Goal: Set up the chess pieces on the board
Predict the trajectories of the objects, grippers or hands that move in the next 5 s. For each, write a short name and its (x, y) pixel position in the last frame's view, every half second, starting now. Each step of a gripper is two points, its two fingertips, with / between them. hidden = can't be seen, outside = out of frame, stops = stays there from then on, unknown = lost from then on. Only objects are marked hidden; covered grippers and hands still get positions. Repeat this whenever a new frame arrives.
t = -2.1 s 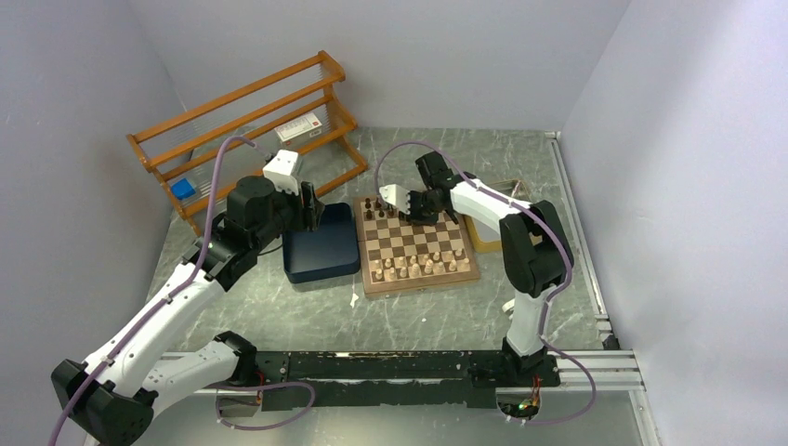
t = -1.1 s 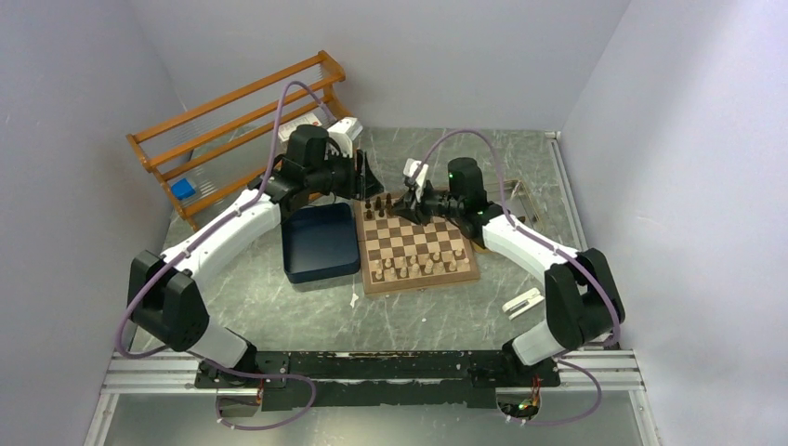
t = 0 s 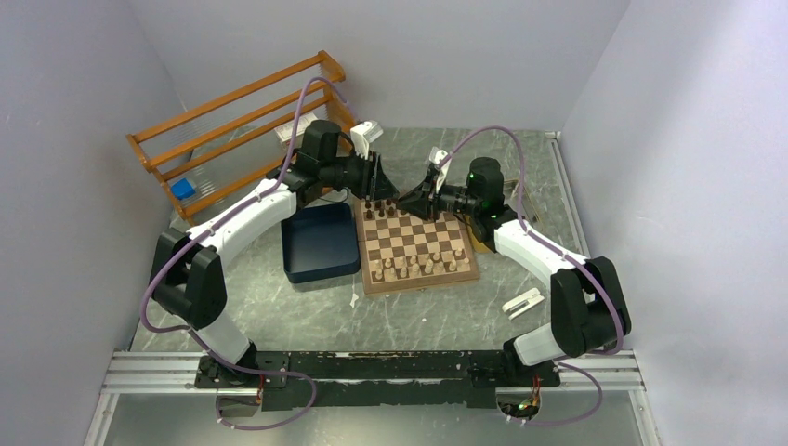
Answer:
dark chess piece: (396, 203) (396, 202) (397, 201) (398, 202) (398, 202) (398, 202) (398, 203) (398, 203) (398, 203) (398, 198) (404, 176)
robot's left gripper: (393, 191)/(399, 195) (394, 192)/(399, 196) (396, 197)/(400, 200) (398, 198)/(398, 199) (399, 197)/(401, 199) (398, 196)/(402, 199) (397, 195)/(402, 201) (396, 198)/(401, 203) (397, 202)/(398, 203) (394, 194)/(395, 194) (402, 168)/(403, 168)
robot's right gripper: (397, 204)/(399, 200) (398, 201)/(400, 197) (399, 201)/(400, 197) (399, 201)/(401, 198) (398, 205)/(400, 201) (398, 205)/(399, 201) (398, 205)/(400, 202) (398, 206)/(400, 203) (399, 207)/(401, 204) (397, 213)/(410, 193) (428, 188)/(456, 182)

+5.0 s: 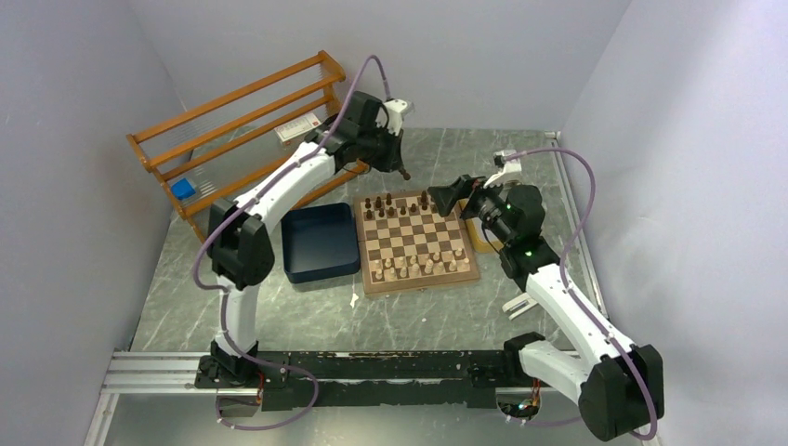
dark chess piece: (405, 174) (406, 187) (409, 193) (411, 198) stops
robot's left gripper: (404, 168)/(404, 168) (409, 181)/(409, 182) (414, 189)/(414, 189) (415, 193)/(416, 193) (416, 194)/(416, 194) (417, 194)/(417, 195) (417, 194)/(420, 196) (416, 193)/(420, 196) (414, 188)/(423, 196) (388, 147)/(402, 153) (347, 203)/(374, 218)
robot's right gripper: (431, 187)/(460, 183) (446, 183)/(477, 186) (448, 185)/(479, 188) (452, 184)/(483, 187) (452, 183)/(485, 187) (453, 183)/(485, 187) (453, 183)/(485, 187) (453, 183)/(485, 187) (453, 184)/(485, 188) (455, 187)/(487, 197) (481, 187)/(494, 190)

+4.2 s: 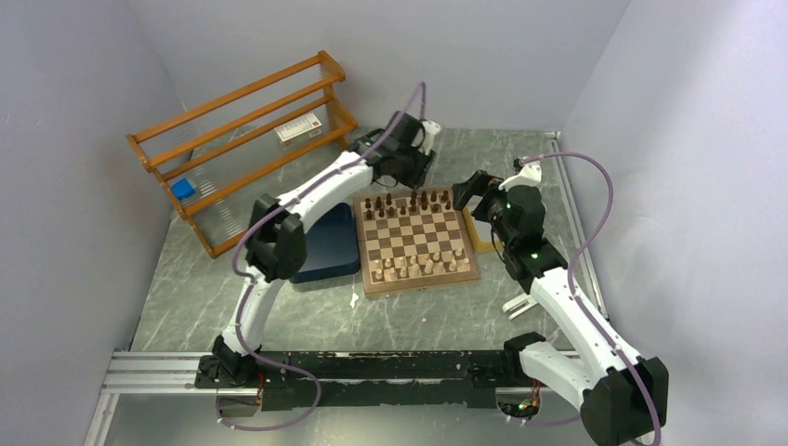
dark chess piece: hidden hidden (515, 219) (515, 219) (516, 219) (517, 219) (515, 215) (502, 191) (463, 172) (438, 175) (412, 178)
robot's left gripper: (413, 177)/(424, 183) (368, 167)/(386, 176) (342, 217)/(368, 233) (344, 219)/(372, 240) (342, 218)/(370, 238) (342, 218)/(370, 238) (340, 217)/(368, 237) (335, 217)/(363, 235) (361, 211)/(387, 224) (402, 192)/(422, 203) (408, 191)/(419, 198)
robot's right gripper: (456, 185)/(488, 193) (458, 192)/(480, 197) (499, 194)/(511, 197) (508, 199)/(527, 198) (506, 214)/(514, 208) (508, 223)/(514, 216) (506, 214)/(508, 212) (501, 188)/(503, 186) (458, 164)/(460, 165) (416, 165)/(417, 166) (410, 171)/(411, 172)

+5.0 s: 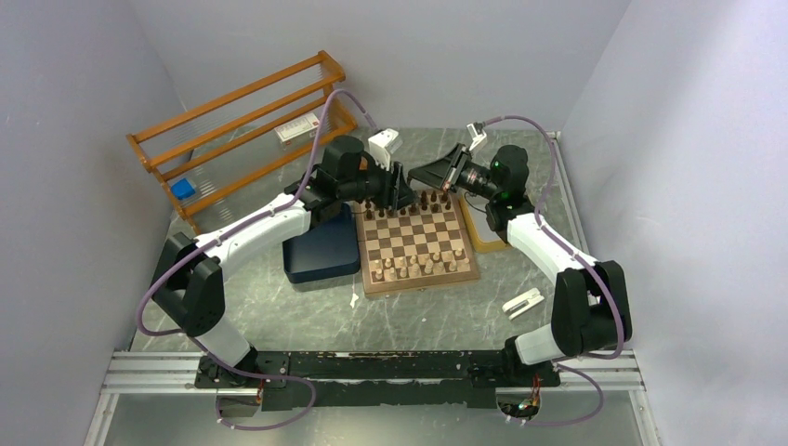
dark chess piece: (410, 179) (410, 178) (410, 178) (404, 186) (400, 194) stops
robot's left gripper: (408, 192)/(418, 198) (405, 202)/(409, 206) (388, 204)/(409, 220) (335, 202)/(365, 219) (307, 207)/(340, 224) stops
robot's right gripper: (410, 172)/(411, 173) (410, 185)/(411, 185) (416, 175)/(418, 175) (399, 174)/(402, 173) (398, 182)/(401, 180) (397, 182)/(400, 181) (400, 190)/(403, 189) stops

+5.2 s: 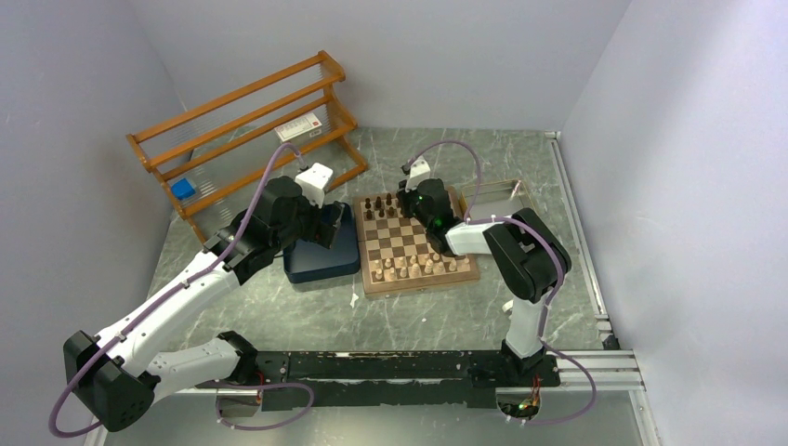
robot's left gripper: (305, 206)/(338, 223) (305, 206)/(338, 223) (305, 206)/(339, 223) (305, 206)/(338, 223) (306, 206)/(339, 223) (315, 212)/(348, 229) (313, 214)/(345, 231) (312, 214)/(344, 231) (311, 214)/(343, 231) (311, 214)/(344, 230) (310, 191)/(344, 203)
robot's right gripper: (399, 193)/(401, 192) (397, 195)/(404, 193) (392, 189)/(409, 182) (405, 194)/(414, 191) (413, 208)/(425, 205) (428, 209)/(439, 207) (429, 217)/(429, 217) (434, 209)/(434, 208) (434, 207)/(434, 207) (423, 191)/(434, 188) (443, 194)/(479, 192)

